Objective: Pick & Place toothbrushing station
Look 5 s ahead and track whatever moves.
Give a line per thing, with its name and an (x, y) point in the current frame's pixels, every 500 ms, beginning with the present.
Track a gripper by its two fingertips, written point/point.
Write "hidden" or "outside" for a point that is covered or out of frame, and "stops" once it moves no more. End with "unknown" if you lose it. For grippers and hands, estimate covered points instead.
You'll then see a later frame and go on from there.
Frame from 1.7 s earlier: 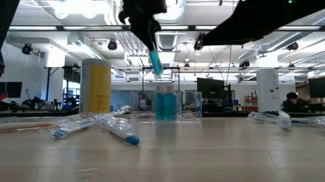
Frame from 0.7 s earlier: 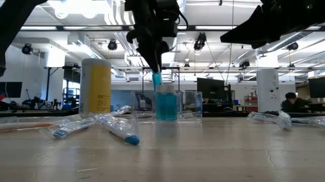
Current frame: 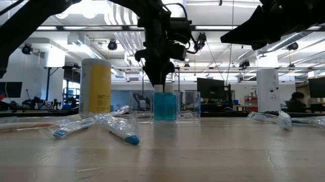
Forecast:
robot's left gripper: (161, 95)/(158, 94) (158, 70)/(151, 65) (127, 50)/(126, 41) (110, 83)/(110, 83) (121, 98)/(121, 98) (128, 104)/(128, 104) (135, 104)/(135, 104) (135, 104)/(135, 104) (120, 82)/(120, 82) (75, 71)/(75, 71) (64, 82)/(64, 82)
robot's right gripper: (220, 40)/(220, 40) (222, 43)/(222, 44) (227, 69)/(227, 69) (227, 91)/(227, 91) (211, 99)/(212, 99) (205, 97)/(205, 97) (204, 98)/(205, 98) (204, 98)/(204, 98) (206, 86)/(206, 87) outside (254, 15)/(254, 15)

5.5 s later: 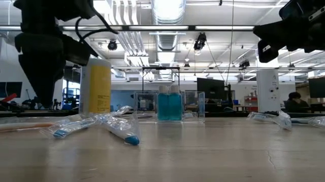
wrapped orange toothbrush: (36, 124) (40, 118) (45, 112) (50, 106) (115, 43) (137, 38) (142, 65) (150, 85) (151, 88) (153, 88) (154, 88)
robot's left gripper: (47, 107)/(47, 105) (50, 125)/(49, 130) (53, 129)/(53, 130) (69, 97)/(69, 97) (125, 9)/(125, 9) (132, 23)/(132, 23) (144, 52)/(144, 52) (150, 78)/(150, 78) (150, 77)/(151, 77) (148, 72)/(152, 69) (122, 32)/(121, 26)
robot's right gripper: (253, 30)/(253, 30) (249, 32)/(249, 32) (249, 32)/(249, 32) (249, 33)/(249, 33) stops

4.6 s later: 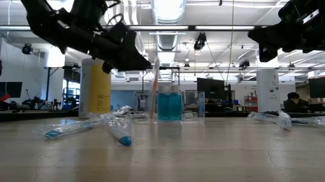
wrapped blue toothbrush: (283, 120) (283, 120) (283, 120) (283, 120) (283, 120) (283, 120) (283, 120) (283, 120) (283, 120) (277, 119) (256, 90)
robot's left gripper: (146, 67)/(150, 64) (112, 25)/(111, 21) (92, 36)/(92, 36) (87, 58)/(87, 58) (82, 54)/(81, 54) stops
robot's right gripper: (247, 34)/(247, 34) (248, 35)/(247, 35) (247, 35)/(247, 35) (247, 43)/(247, 44) (248, 46)/(248, 46) (258, 50)/(258, 50) (270, 65)/(268, 65) (296, 102)/(276, 103) (300, 123)/(275, 121) (291, 126)/(284, 125) (260, 93)/(259, 93)

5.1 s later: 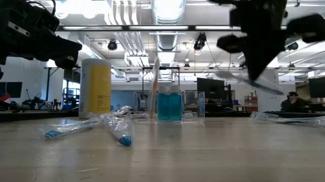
wrapped blue toothbrush: (251, 82) (257, 51) (263, 20) (264, 26) (249, 12) (226, 20) (202, 35) (187, 55) (187, 73) (184, 87) (184, 91)
robot's right gripper: (252, 79)/(251, 79) outside outside (267, 12)/(267, 12) outside outside (192, 8)/(192, 8) (186, 48)/(186, 48) (187, 67)/(187, 67) (185, 81)/(185, 81) (183, 86)/(183, 87)

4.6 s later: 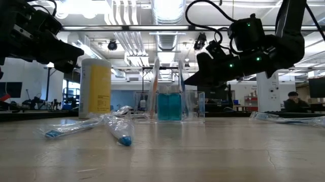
robot's left gripper: (81, 59)/(81, 58) (81, 59)/(81, 58) (81, 58)/(80, 57) (81, 57)/(80, 57) (81, 57)/(80, 57) (81, 58)/(80, 57) (86, 57)/(86, 56) (99, 72)/(101, 71) (117, 94)/(126, 95) (112, 112)/(121, 116) (112, 118)/(118, 122)
robot's right gripper: (185, 82)/(185, 82) (182, 86)/(182, 86) (182, 87)/(183, 88) (186, 64)/(188, 67) outside (251, 16)/(250, 16) (249, 38)/(249, 38) (246, 50)/(246, 50) (245, 54)/(245, 54) stops

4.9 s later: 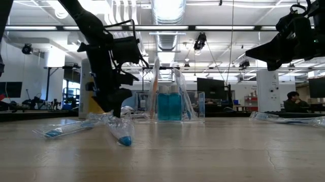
wrapped grey-blue toothbrush: (111, 114) (110, 105) (109, 97) (108, 63) (105, 39) (119, 31) (140, 45) (147, 68) (145, 82) (143, 87) (145, 90)
robot's left gripper: (111, 118)/(118, 122) (116, 116)/(118, 117) (115, 105)/(116, 105) (111, 61)/(112, 61) (108, 31)/(108, 30) (122, 26)/(122, 26) (146, 40)/(146, 39) (150, 71)/(150, 70) (146, 79)/(147, 79) (144, 87)/(145, 86) (143, 87)/(147, 84)

